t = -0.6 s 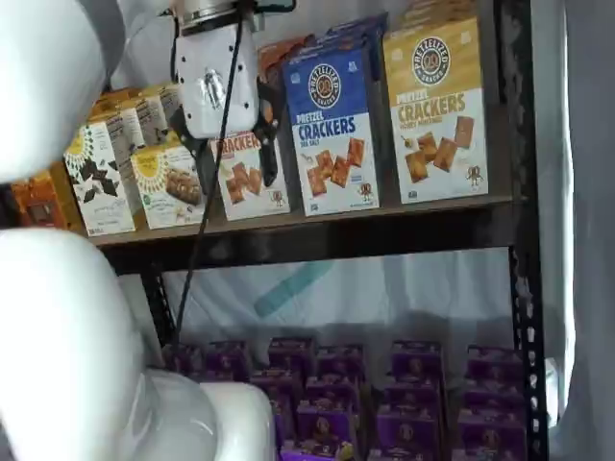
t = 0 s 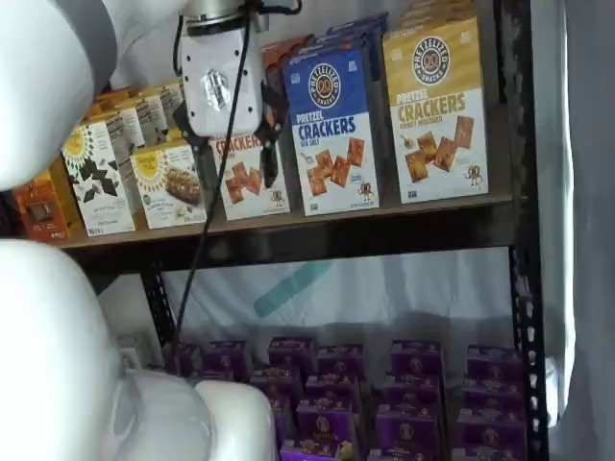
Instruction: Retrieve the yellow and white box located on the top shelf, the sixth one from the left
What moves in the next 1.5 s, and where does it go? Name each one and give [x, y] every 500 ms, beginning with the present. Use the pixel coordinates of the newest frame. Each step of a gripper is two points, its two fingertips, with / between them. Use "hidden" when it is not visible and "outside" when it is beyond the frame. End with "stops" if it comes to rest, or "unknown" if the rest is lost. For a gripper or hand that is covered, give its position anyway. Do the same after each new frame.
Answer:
gripper: [212, 182]/[267, 182] [259, 174]/[314, 163] [313, 157]/[368, 141] [347, 127]/[406, 112]

